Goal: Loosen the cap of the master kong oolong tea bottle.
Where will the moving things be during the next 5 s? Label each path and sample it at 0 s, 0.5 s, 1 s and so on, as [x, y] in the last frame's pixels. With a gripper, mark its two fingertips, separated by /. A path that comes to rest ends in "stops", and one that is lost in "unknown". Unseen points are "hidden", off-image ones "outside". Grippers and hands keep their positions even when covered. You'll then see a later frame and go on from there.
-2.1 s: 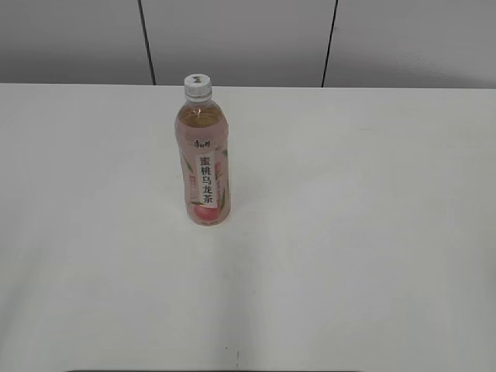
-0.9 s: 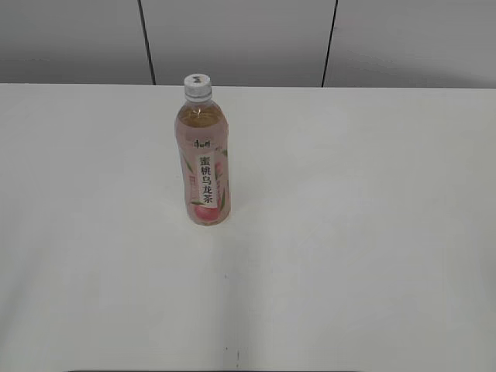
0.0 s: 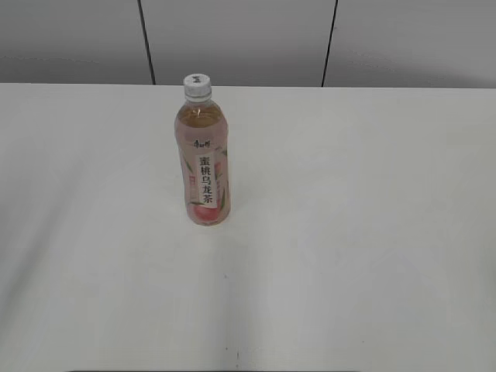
pink oolong tea bottle: [204, 157] [204, 157] [204, 157] [204, 157] [204, 157] [204, 157] [211, 163] [219, 171] [227, 177] [239, 179] [245, 184]
white bottle cap: [198, 84] [198, 84] [198, 84] [198, 84] [198, 84] [198, 84] [216, 94] [235, 103] [250, 111] [245, 112] [246, 115]
robot's left gripper: outside outside/[34, 115] [123, 151]/[165, 172] [165, 179]/[200, 201] [191, 155]/[224, 175] [211, 149]/[243, 167] [218, 152]/[238, 164] [228, 162]/[246, 179] [235, 167]/[251, 187] [250, 169]/[267, 186] [261, 181]/[276, 200]
robot's right gripper: outside outside outside outside outside outside outside outside outside [475, 159]/outside [320, 130]/[354, 140]

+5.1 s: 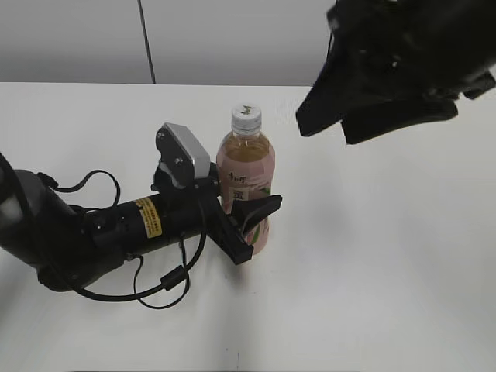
robot's right gripper: [300, 128]/[337, 136] [226, 44]/[267, 51] [212, 82]/[251, 84] [225, 101]/[262, 100] [227, 120]/[263, 119] [226, 129]/[262, 128] [232, 130]/[258, 129] [235, 134]/[254, 125] [242, 139]/[246, 120] [249, 140]/[240, 120] [251, 139]/[234, 121]

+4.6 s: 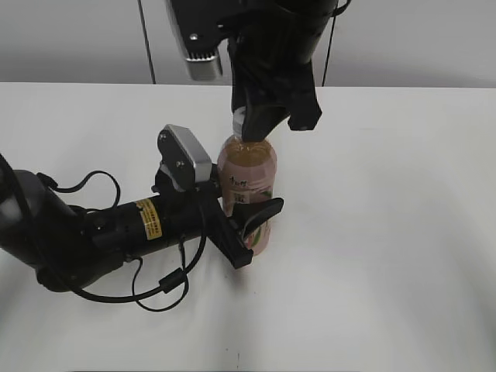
white bottle cap: [247, 120] [247, 121] [246, 122] [247, 119] [248, 116] [248, 115] [248, 115] [247, 116] [236, 121] [240, 120] [250, 115]
robot's right gripper: [250, 140]/[239, 120] [251, 139]/[233, 121] [250, 138]/[224, 126] [238, 149]/[203, 119] [206, 105]/[219, 66] [225, 91]/[281, 94] [220, 120]/[272, 124] [234, 127]/[258, 125] [228, 141]/[226, 122] [251, 130]/[230, 114] [262, 124]/[240, 110]

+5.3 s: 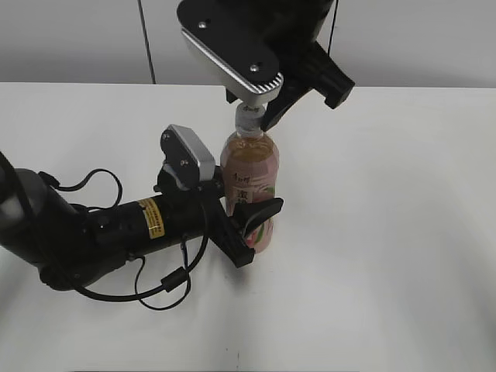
robot's right gripper: [264, 126]/[235, 105] [249, 105]/[221, 58] [204, 25]/[249, 10] [207, 5]/[270, 24] [208, 20]/[268, 41] [215, 85]/[264, 93] [222, 99]/[271, 104] [222, 105]/[271, 110] [226, 117]/[274, 120] [235, 118]/[265, 120] [232, 121]/[258, 122]

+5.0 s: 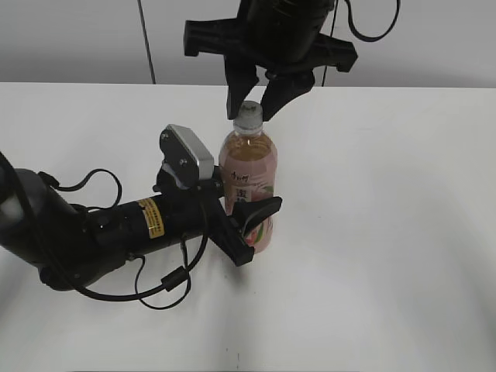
white bottle cap: [248, 114] [248, 113] [250, 114] [250, 113] [259, 105] [294, 81] [337, 87] [392, 183] [399, 231] stops
robot's left gripper: [261, 185]/[276, 203] [261, 185]/[276, 204] [262, 185]/[276, 204] [262, 185]/[276, 204] [261, 185]/[275, 204] [261, 186]/[276, 205] [261, 185]/[276, 204] [261, 184]/[276, 203] [261, 184]/[276, 203] [259, 181]/[280, 209] [224, 186]/[248, 212]
robot's right gripper: [232, 121]/[258, 122] [237, 126]/[253, 114] [251, 129]/[246, 109] [261, 127]/[242, 110] [263, 110]/[243, 95] [286, 85]/[270, 66] [334, 88]/[342, 75] [388, 200]/[402, 193] [387, 235]/[411, 227] [382, 237]/[413, 227] [383, 215]/[415, 205]

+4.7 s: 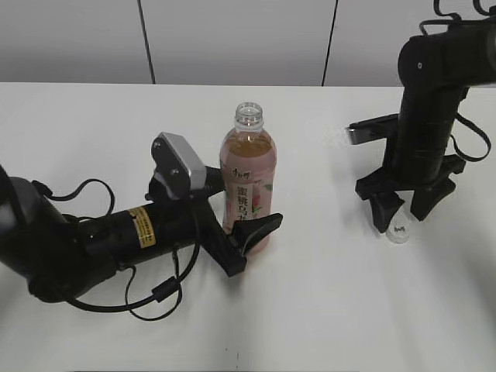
robot's left gripper: [252, 184]/[275, 213] [211, 176]/[236, 203] [124, 162]/[160, 175] outside/[21, 131] outside outside outside stops
robot's right gripper: [383, 232]/[414, 222] [386, 208]/[419, 198] [393, 209]/[427, 199] [387, 210]/[420, 201] [380, 209]/[414, 202] [380, 212]/[415, 206] [421, 228]/[461, 220] outside outside stops

